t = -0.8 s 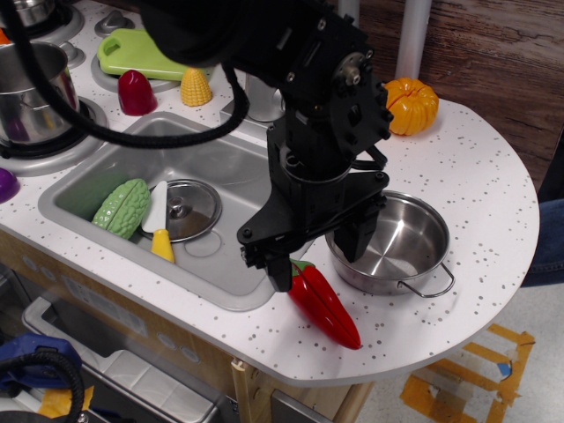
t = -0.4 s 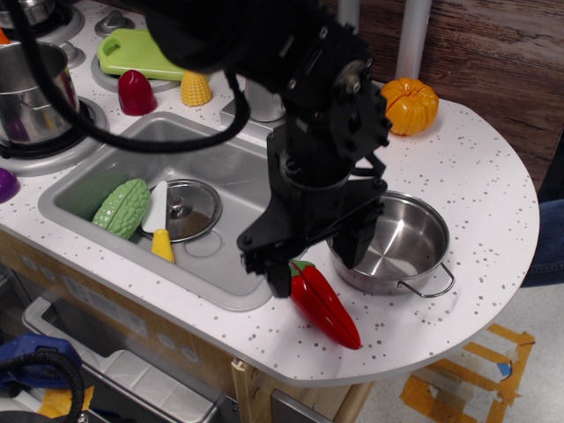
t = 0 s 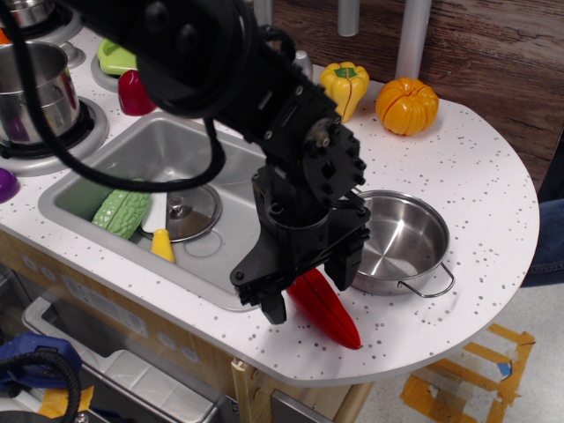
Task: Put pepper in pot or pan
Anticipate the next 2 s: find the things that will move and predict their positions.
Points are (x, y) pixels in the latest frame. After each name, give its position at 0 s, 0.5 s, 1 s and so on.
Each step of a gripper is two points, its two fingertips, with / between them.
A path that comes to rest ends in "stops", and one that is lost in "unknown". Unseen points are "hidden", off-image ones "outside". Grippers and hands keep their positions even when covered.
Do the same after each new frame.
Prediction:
red chili pepper: (323, 304) (319, 307) (326, 286) (349, 229) (373, 172)
black robot gripper: (277, 322)/(343, 289) (283, 324)/(336, 295) (297, 303)/(343, 276) (320, 245)/(368, 223) (344, 187)/(394, 169)

